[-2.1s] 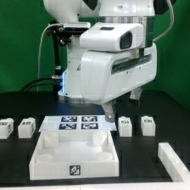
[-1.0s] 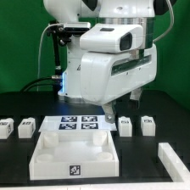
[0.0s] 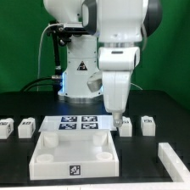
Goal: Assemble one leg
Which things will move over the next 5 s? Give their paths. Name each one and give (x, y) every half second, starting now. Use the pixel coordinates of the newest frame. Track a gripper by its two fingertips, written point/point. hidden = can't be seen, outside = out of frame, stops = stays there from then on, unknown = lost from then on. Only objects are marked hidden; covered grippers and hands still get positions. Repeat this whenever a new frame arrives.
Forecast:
white square tabletop: (75, 154) (75, 154) (75, 154) (73, 155) (71, 156) (76, 158) (91, 162) (113, 165) (125, 166) stops
gripper: (119, 125)/(120, 115) (99, 134)/(99, 123) (86, 142)/(88, 131) (86, 145)/(88, 135) (87, 140)/(87, 139) (87, 140)/(87, 139) (102, 148)/(102, 147) (123, 151)/(123, 149) (130, 150)/(129, 149) (132, 151)/(131, 148) (133, 157)/(129, 143)

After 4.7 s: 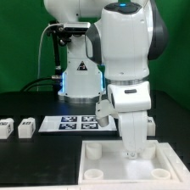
gripper: (132, 154)/(130, 146) (133, 158)/(129, 143) (133, 157)/(130, 142) (147, 131)/(154, 120) (151, 128)/(170, 119) (142, 126)/(169, 122) (140, 124)/(167, 121) (140, 122)/(167, 120) (141, 124)/(168, 123) (141, 126)/(166, 126) (144, 127)/(160, 127)

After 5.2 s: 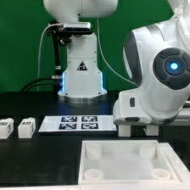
white table leg with tags: (151, 126) (151, 126) (145, 117) (146, 91) (145, 103) (147, 107) (150, 113) (152, 127) (158, 140) (161, 148) (164, 154)
gripper: (146, 127)/(158, 127) (146, 127)/(158, 127) (140, 117)/(153, 116) (139, 90)/(154, 88) (138, 97)/(153, 95) (131, 89)/(147, 88) (143, 101)/(158, 99) (141, 119)/(158, 117) (148, 130)/(166, 128) (153, 138)/(170, 135) (155, 146)/(172, 143)

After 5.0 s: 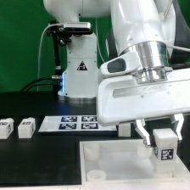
white table leg with tags: (164, 154) (160, 154) (158, 153) (159, 153) (159, 153) (159, 153) (159, 153) (160, 154) (162, 155) (163, 156) (164, 157)
gripper: (155, 146)/(172, 143) (152, 147)/(178, 143) (146, 148)/(184, 142) (146, 148)/(184, 142) (132, 141)/(170, 135) (141, 139)/(180, 130) (145, 151)/(184, 141) (155, 148)/(173, 144) (153, 148)/(172, 148) (150, 148)/(164, 153) (155, 145)/(164, 153)

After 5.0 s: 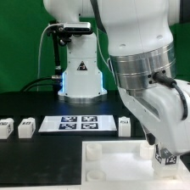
gripper: (155, 145)/(164, 153) (156, 141)/(187, 154) (141, 149)/(182, 149) (149, 152)/(170, 151) (153, 151)/(169, 156) (157, 149)/(164, 158) (157, 144)/(180, 161) (149, 147)/(188, 155) (144, 153)/(179, 151) (153, 152)/(171, 154) (158, 149)/(169, 158)

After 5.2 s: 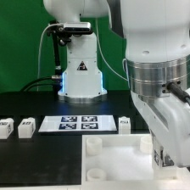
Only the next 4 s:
white square tabletop: (128, 163) (128, 165) (128, 166) (128, 166) (128, 166) (128, 164) (128, 162) (128, 159) (128, 156)
gripper: (160, 149)/(168, 159) (159, 145)/(172, 164) (158, 143)/(186, 161) (147, 148)/(188, 152) (149, 152)/(181, 150) (158, 149)/(176, 152) (162, 148)/(174, 156) (165, 148)/(169, 158) (170, 147)/(169, 159)

